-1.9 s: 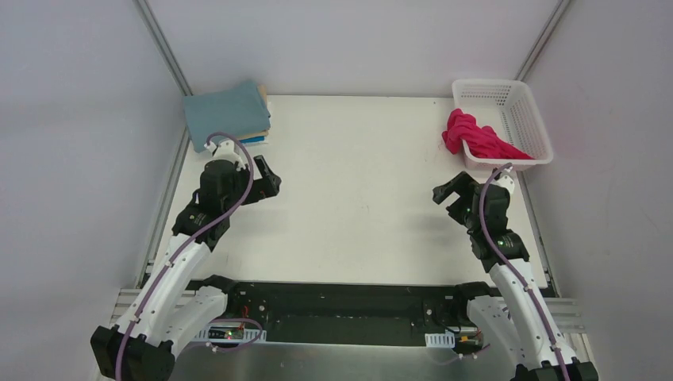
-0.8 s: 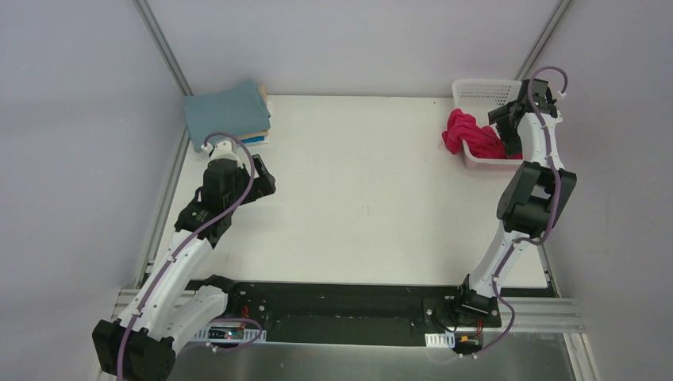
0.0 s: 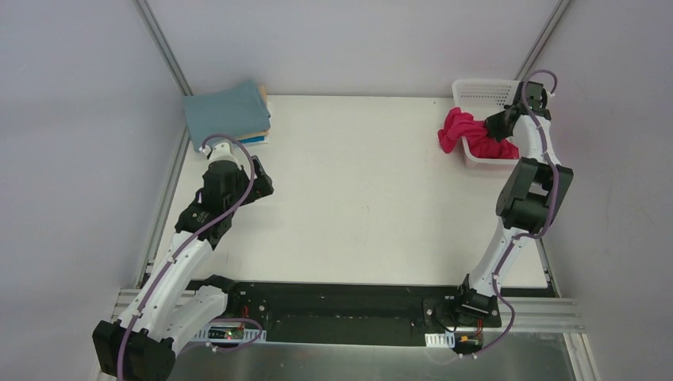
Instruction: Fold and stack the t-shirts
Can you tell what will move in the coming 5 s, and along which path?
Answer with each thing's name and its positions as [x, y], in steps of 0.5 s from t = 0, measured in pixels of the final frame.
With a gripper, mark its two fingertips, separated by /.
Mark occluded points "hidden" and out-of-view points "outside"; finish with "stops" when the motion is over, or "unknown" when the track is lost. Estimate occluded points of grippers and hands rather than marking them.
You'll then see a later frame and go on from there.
red t-shirt: [477, 137] [488, 103] [396, 123] [359, 191] [376, 206] [376, 206] [376, 206] [376, 206] [376, 206] [373, 202] [364, 191]
robot's left gripper: [238, 188]/[269, 179] [237, 191]/[267, 181] [236, 196]/[266, 184] [232, 202]/[262, 189] [250, 208]/[279, 197] [286, 218]/[310, 210] [312, 228]/[323, 226] [319, 227]/[320, 227] [318, 225]/[318, 225] [308, 215]/[309, 215] [283, 161]/[284, 161]
robot's right gripper: [484, 130]/[484, 131] [493, 73]/[493, 74] [403, 89]/[404, 89] [373, 146]/[374, 146] [415, 170]/[438, 186] [411, 202]/[440, 216] [383, 221]/[410, 232] [374, 229]/[401, 237] [383, 227]/[397, 232] [402, 223]/[402, 223] [450, 169]/[450, 169]

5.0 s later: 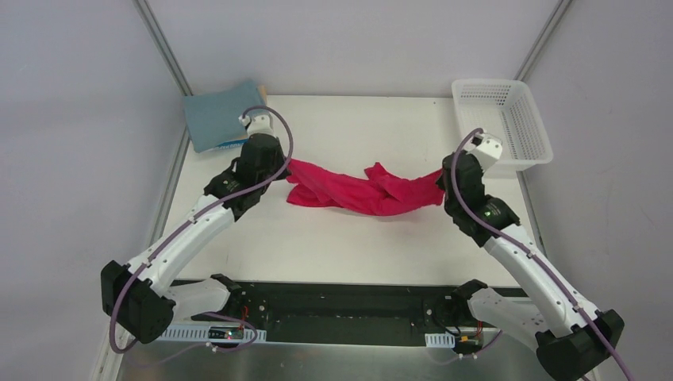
red t-shirt: [364, 190] [362, 158] [368, 167] [362, 196] [358, 189] [357, 182] [357, 182] [361, 185] stops
robot's left gripper: [282, 160]/[284, 160] [225, 116]/[226, 116] [175, 101]/[176, 101] [212, 86]/[214, 86] [240, 149]/[270, 145] [264, 149]/[293, 142] [290, 148]/[315, 143] [289, 177]/[315, 169] [310, 219]/[338, 213] [261, 213]/[291, 202] [256, 244]/[278, 232]
robot's right gripper: [451, 168]/[451, 168] [502, 116]/[502, 116] [570, 85]/[570, 85] [512, 80]/[512, 80] [421, 133]/[446, 143] [402, 142]/[429, 154] [356, 210]/[382, 218] [376, 195]/[400, 208] [390, 152]/[413, 165] [423, 159]/[448, 177] [444, 193]/[466, 217]

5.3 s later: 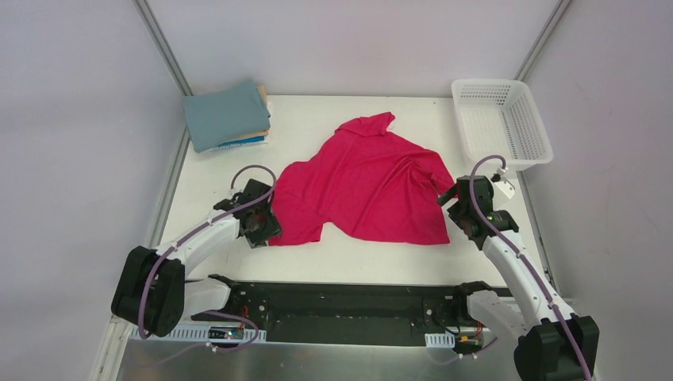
red t-shirt: [365, 187] [365, 187] [365, 187] [365, 187] [367, 181] [366, 155] [346, 155] [348, 192] [349, 212] [351, 223] [351, 211]
robot's left gripper: [266, 242]/[279, 235] [280, 231]/[281, 231] [277, 234]/[278, 234] [277, 234]/[278, 233] [275, 220]/[276, 219] [251, 117]/[252, 116] [195, 65]/[196, 65] [147, 76]/[148, 77] [253, 84]/[254, 84] [281, 134]/[282, 134] [283, 121]/[284, 121]
robot's right gripper: [446, 201]/[468, 224] [449, 214]/[471, 239] [443, 232]/[454, 245] [443, 238]/[450, 247] [447, 224]/[447, 224] [490, 143]/[490, 143] [546, 111]/[546, 111] [572, 128]/[572, 128] [483, 156]/[483, 156] [455, 165]/[455, 165] [451, 148]/[451, 148]

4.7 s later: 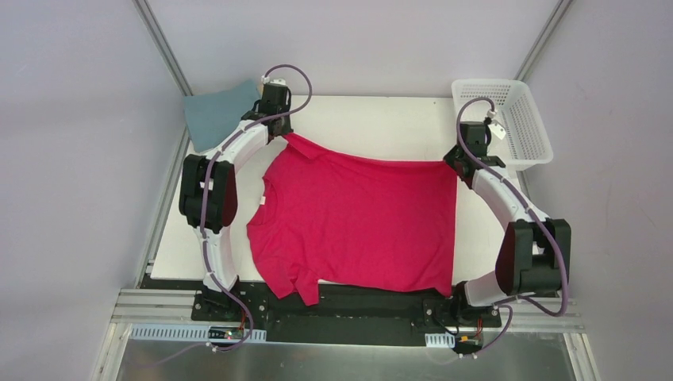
red t-shirt: [352, 219] [350, 205] [348, 202] [348, 202] [348, 202] [348, 202] stops
robot's left gripper: [282, 128]/[283, 128] [283, 113]/[284, 113] [284, 108]/[301, 107] [283, 120]/[309, 115] [300, 142]/[323, 131] [307, 139]/[327, 127] [318, 116]/[336, 102] [321, 117]/[343, 109] [334, 115]/[358, 116] [317, 107]/[344, 109] [281, 159]/[307, 152]
robot's right gripper: [454, 158]/[454, 158] [449, 139]/[449, 139] [442, 126]/[449, 131] [410, 135]/[434, 149] [396, 174]/[420, 187] [396, 177]/[420, 190] [397, 176]/[421, 189] [398, 176]/[423, 189] [399, 177]/[424, 189] [401, 175]/[426, 188] [393, 180]/[418, 191]

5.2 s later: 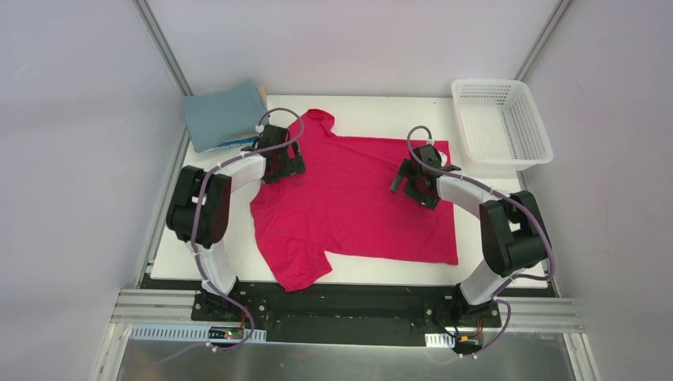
red t-shirt: [346, 197] [349, 212] [349, 212] [349, 212] [349, 211] [349, 211] [349, 210] [348, 208] [345, 202] [344, 193] [343, 186]
robot's left gripper: [275, 180]/[301, 171] [262, 194]/[289, 182] [296, 155]/[321, 145] [316, 149]/[339, 140] [335, 138]/[358, 132] [330, 138]/[355, 137] [307, 127]/[333, 124] [299, 144]/[323, 137] [291, 131]/[314, 121] [292, 120]/[313, 107] [290, 115]/[313, 104]
robot's right gripper: [395, 192]/[421, 204] [396, 199]/[422, 212] [380, 175]/[406, 186] [383, 182]/[409, 192] [386, 187]/[412, 197] [386, 187]/[413, 197] [394, 168]/[420, 180] [407, 160]/[431, 173] [408, 150]/[430, 164] [404, 132]/[425, 147] [408, 128]/[432, 142]

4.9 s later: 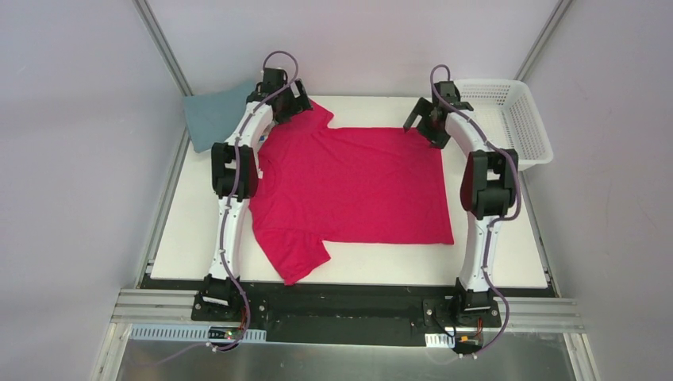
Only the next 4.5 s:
robot's left gripper: [292, 118]/[313, 107] [292, 155]/[322, 149] [277, 258]/[306, 253] [280, 280]/[294, 275] [285, 282]/[290, 280] [291, 280]/[292, 280] [296, 272]/[297, 272] [299, 269]/[299, 269] [305, 248]/[306, 248] [297, 209]/[298, 209]
robot's right gripper: [407, 131]/[429, 145] [411, 174]/[436, 190] [422, 197]/[446, 215] [424, 200]/[448, 218] [430, 199]/[453, 219] [443, 211]/[464, 233] [447, 235]/[457, 249] [449, 238]/[451, 241] [447, 226]/[447, 226] [444, 207]/[444, 207]

